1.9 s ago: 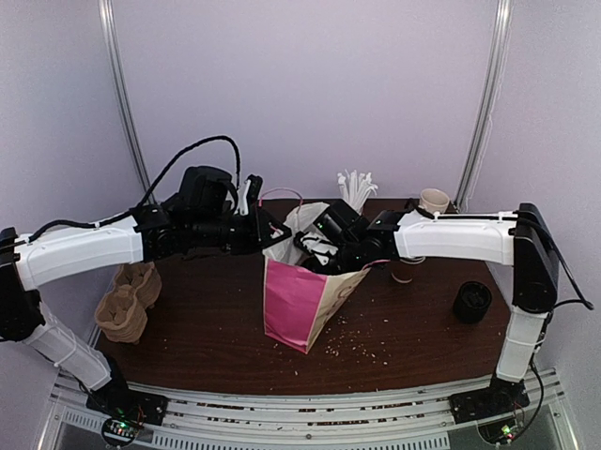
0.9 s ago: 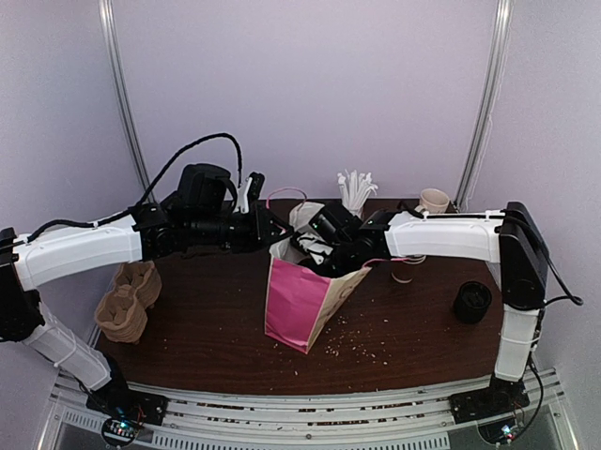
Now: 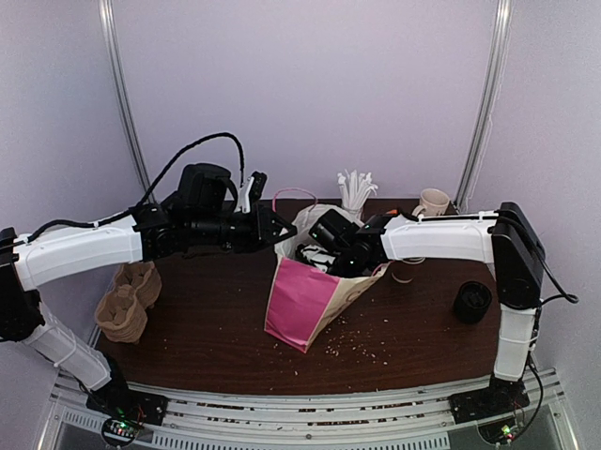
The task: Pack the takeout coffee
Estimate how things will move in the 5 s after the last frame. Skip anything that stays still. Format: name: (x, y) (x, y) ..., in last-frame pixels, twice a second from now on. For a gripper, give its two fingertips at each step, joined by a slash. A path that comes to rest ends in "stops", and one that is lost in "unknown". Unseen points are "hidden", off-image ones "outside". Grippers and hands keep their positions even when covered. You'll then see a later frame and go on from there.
pink and cream paper bag: (317, 276) (320, 275) (325, 272) (332, 274) (338, 275) (342, 278) (345, 280) (344, 277) (338, 273) (332, 268) (329, 275)
brown coffee cup with black lid: hidden hidden (322, 277) (337, 276) (353, 276) (359, 278) (361, 279) (360, 276) (355, 273) (350, 270) (348, 272)
robot's left gripper: (290, 235)/(296, 232) (290, 235)/(296, 232) (293, 236)/(298, 234) (297, 236)/(297, 236) (298, 238)/(299, 237) (304, 237)/(305, 237) (311, 241)/(312, 241) (312, 240)/(313, 240) (311, 241)/(311, 241) (300, 241)/(301, 241) (290, 238)/(291, 239)
robot's right gripper: (309, 307)/(335, 288) (314, 304)/(343, 284) (318, 291)/(349, 272) (319, 278)/(350, 258) (325, 248)/(357, 230) (324, 221)/(358, 208) (309, 187)/(345, 185) (322, 142)/(352, 153) (325, 103)/(348, 121) (346, 93)/(375, 106) (360, 222)/(392, 212)

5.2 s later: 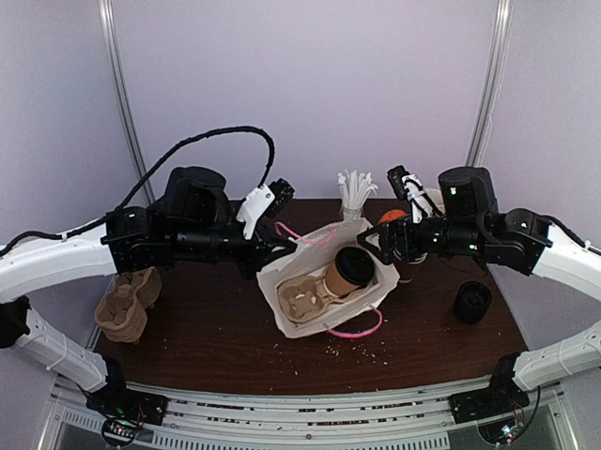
pink and cream paper bag: (328, 278) (338, 297) (346, 309) (351, 313) (355, 295) (329, 270) (327, 272) (321, 270) (318, 277) (316, 276) (314, 274)
brown coffee cup with black lid: (347, 273) (356, 281) (354, 289) (357, 296) (368, 295) (337, 272) (332, 270) (330, 269) (321, 266) stops
brown pulp cup carrier: (315, 294) (319, 301) (319, 305) (320, 308) (332, 309) (317, 295) hidden hidden hidden hidden hidden
robot's left gripper: (294, 247)/(294, 248) (303, 262)/(303, 263) (310, 275)/(311, 275) (320, 285)/(321, 286) (324, 252)/(325, 253) (297, 241)/(297, 241) (300, 242)/(300, 242) (294, 234)/(295, 234) (300, 239)/(301, 239) (291, 231)/(292, 231) (297, 231)/(298, 231)
robot's right gripper: (359, 238)/(389, 226) (368, 259)/(392, 245) (379, 287)/(402, 270) (385, 289)/(407, 274) (386, 255)/(410, 245) (399, 206)/(419, 195) (355, 213)/(378, 198) (337, 250)/(354, 236) (324, 271)/(345, 255) (326, 264)/(349, 247) (326, 282)/(346, 259)

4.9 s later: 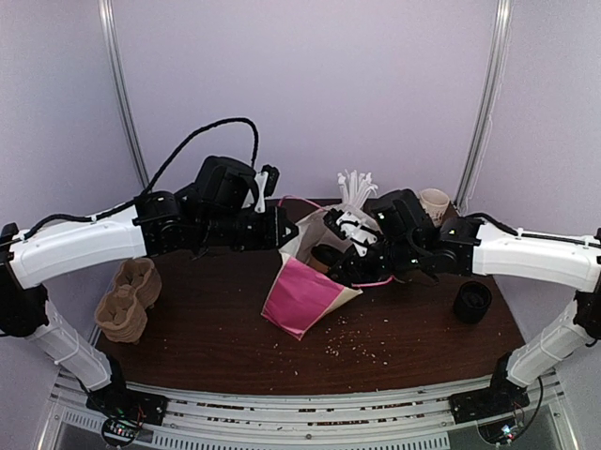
pink and cream paper bag: (315, 274) (311, 275) (308, 275) (306, 274) (304, 276) (302, 292) (301, 298) (303, 291) (306, 283) (310, 278) (312, 278)
brown coffee cup with black lid: (320, 266) (314, 263) (308, 262) (304, 263) (305, 266) (301, 280) (297, 281) (303, 277) (309, 272) (314, 269) (318, 266)
robot's left gripper: (295, 231)/(296, 231) (300, 233)/(301, 233) (305, 241)/(306, 241) (299, 242)/(300, 242) (292, 250)/(293, 250) (299, 280)/(299, 280) (294, 279)/(295, 279) (300, 258)/(301, 258) (305, 254)/(305, 254) (310, 249)/(311, 249) (317, 249)/(318, 249)
robot's right gripper: (325, 277)/(346, 256) (325, 275)/(352, 256) (322, 269)/(346, 261) (330, 261)/(340, 258) (339, 258)/(350, 256) (337, 291)/(354, 281) (335, 287)/(351, 278) (322, 280)/(340, 274) (318, 279)/(339, 275) (321, 289)/(340, 279) (314, 280)/(336, 270)

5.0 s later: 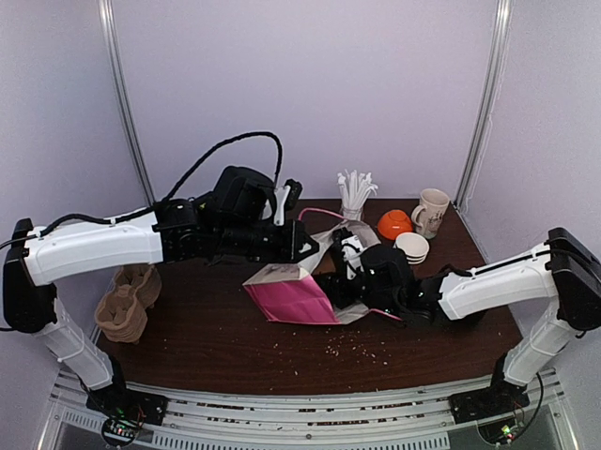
pink and cream paper bag: (312, 278) (310, 278) (305, 280) (301, 283) (299, 283) (294, 280) (283, 272) (269, 257) (280, 239) (282, 261) (277, 264)
brown coffee cup with black lid: (318, 266) (317, 266) hidden hidden hidden (320, 268) (341, 257) (384, 235) (391, 242) (382, 267) (378, 276)
brown pulp cup carrier: hidden hidden hidden hidden hidden hidden hidden (258, 262) (286, 255) hidden hidden
robot's left gripper: (317, 249)/(318, 249) (318, 249)/(319, 249) (325, 258)/(325, 258) (323, 259)/(323, 259) (311, 258)/(312, 258) (305, 259)/(306, 260) (286, 251)/(287, 251) (261, 233)/(262, 233) (254, 212)/(255, 211) (255, 234)/(256, 234) (230, 230)/(258, 215)
robot's right gripper: (314, 278)/(337, 269) (323, 265)/(350, 261) (319, 274)/(344, 269) (316, 271)/(326, 269) (328, 275)/(330, 274) (338, 277)/(340, 276) (368, 260)/(370, 260) (405, 245)/(408, 244) (410, 245)/(413, 244) (399, 268)/(401, 266) (396, 276)/(398, 274)

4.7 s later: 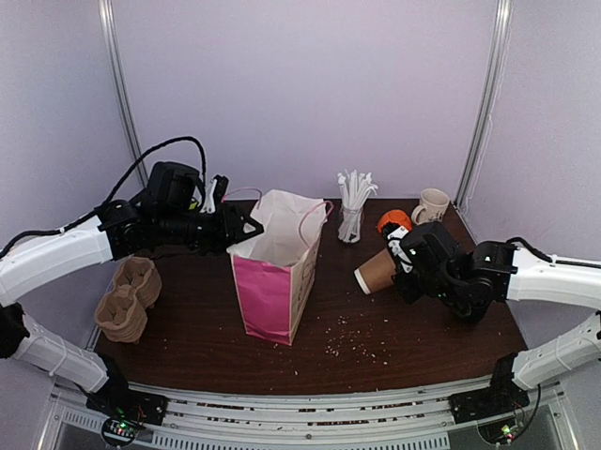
brown coffee cup with black lid: (381, 270) (376, 282) (370, 295) (369, 298) (369, 300) (369, 300) (370, 301) (370, 301) (369, 300) (372, 304) (375, 308)
robot's left gripper: (247, 238)/(263, 229) (212, 224)/(241, 210) (169, 206)/(200, 194) (165, 212)/(198, 201) (166, 212)/(200, 202) (167, 213)/(202, 205) (172, 212)/(208, 205) (175, 213)/(211, 207) (176, 218)/(212, 213) stops
robot's right gripper: (398, 270)/(400, 269) (392, 279)/(394, 277) (386, 292)/(388, 290) (372, 316)/(378, 303) (345, 328)/(367, 292) (368, 271)/(400, 260) (366, 281)/(394, 277) (361, 285)/(390, 283) (359, 284)/(384, 284) (364, 289)/(386, 290) (369, 292)/(397, 295)

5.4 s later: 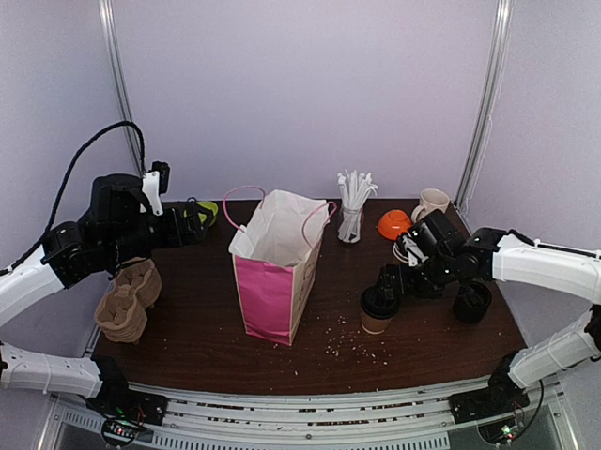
brown coffee cup with black lid: (377, 310) (378, 310) (378, 310) (368, 315) (368, 316) (367, 316) (364, 316) (363, 318) (363, 318) (365, 310) (369, 294)
robot's right gripper: (375, 291)/(409, 291) (370, 295)/(404, 287) (363, 305)/(397, 293) (360, 298)/(395, 285) (357, 302)/(392, 289) (352, 315)/(386, 299) (350, 316)/(384, 299) (348, 320)/(382, 301) (348, 324)/(380, 306) (348, 323)/(378, 306) (359, 288)/(391, 273)

